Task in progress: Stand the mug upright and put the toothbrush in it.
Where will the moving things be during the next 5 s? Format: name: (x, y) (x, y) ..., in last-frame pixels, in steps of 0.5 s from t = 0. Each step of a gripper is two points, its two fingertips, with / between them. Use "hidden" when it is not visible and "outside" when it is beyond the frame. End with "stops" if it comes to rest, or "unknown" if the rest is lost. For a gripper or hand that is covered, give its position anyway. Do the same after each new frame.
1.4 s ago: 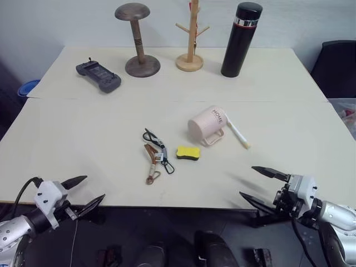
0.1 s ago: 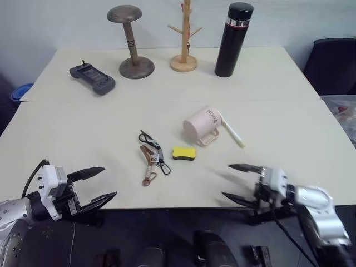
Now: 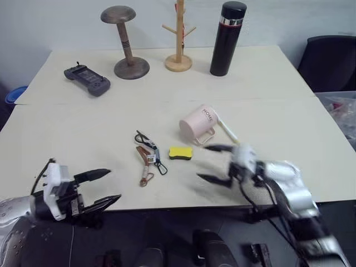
yellow and black eraser: (180, 153) (219, 153) (259, 153) (288, 154) (294, 158) (293, 158) stops
brown leather keychain: (145, 165) (146, 165) (146, 165) (147, 165) (154, 163) (152, 162) (88, 159) (37, 165) (36, 168) stops
black and gray keychain: (152, 152) (153, 152) (153, 151) (154, 151) (161, 150) (160, 150) (159, 150) (159, 150) (160, 150) (149, 148) (94, 139)
pink mug: (199, 124) (199, 124) (200, 123) (201, 123) (209, 124) (208, 125) stops
white toothbrush: (226, 128) (227, 128) (228, 128) (229, 127) (237, 129) (236, 130) stops
left gripper: (111, 170)/(122, 195) (111, 168)/(122, 192) (111, 166)/(122, 188) (99, 168)/(111, 188) (108, 159)/(124, 174) (139, 159)/(151, 168) (88, 159)/(92, 164) (32, 161)/(43, 164) (79, 139)/(95, 152) (149, 144)/(163, 156) (96, 139)/(102, 147)
right gripper: (203, 147)/(196, 174) (233, 146)/(224, 169) (264, 146)/(252, 164) (286, 142)/(271, 161) (260, 151)/(248, 178) (247, 156)/(236, 184) (227, 146)/(216, 176) (209, 141)/(200, 172) (243, 151)/(231, 179) (256, 153)/(240, 180) (243, 146)/(227, 173)

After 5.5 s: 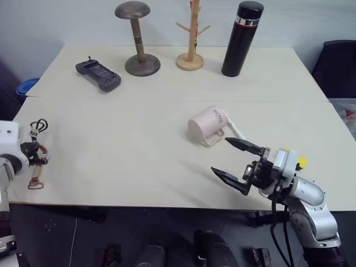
yellow and black eraser: (294, 159) (291, 158) (289, 156) hidden hidden (278, 150) (279, 151) (283, 154) (286, 155) (287, 154) (284, 153)
brown leather keychain: (38, 166) (35, 168) (32, 170) (28, 173) (19, 180) (20, 179) (23, 177) (30, 173) (33, 170) (32, 170) (27, 173)
black and gray keychain: (36, 141) (47, 154) (46, 157) (42, 160) (32, 166) (34, 165) (37, 163) (44, 160) (47, 158) (46, 157) (41, 160)
pink mug: (208, 125) (206, 125) (204, 124) (198, 121) (190, 126) (156, 134) (146, 145) (148, 146) (150, 145) (151, 145) (147, 145)
white toothbrush: (236, 130) (234, 130) (232, 128) (226, 126) (218, 126) (220, 125) (222, 125) (225, 126) (228, 126) (218, 116) (186, 93)
left gripper: (39, 143)/(38, 147) (28, 147)/(45, 162) (73, 146)/(89, 168) (115, 148)/(128, 174) (114, 146)/(128, 170) (104, 153)/(120, 173) (101, 153)/(118, 172) (125, 139)/(136, 164) (135, 133)/(144, 159) (131, 134)/(142, 160) (114, 136)/(128, 159)
right gripper: (224, 139)/(211, 167) (251, 155)/(236, 178) (229, 147)/(221, 158) (208, 131)/(205, 134) (197, 127)/(196, 132) (169, 117)/(168, 122) (173, 112)/(163, 129) (260, 150)/(243, 170) (251, 132)/(235, 148) (225, 116)/(213, 127) (195, 103)/(188, 111)

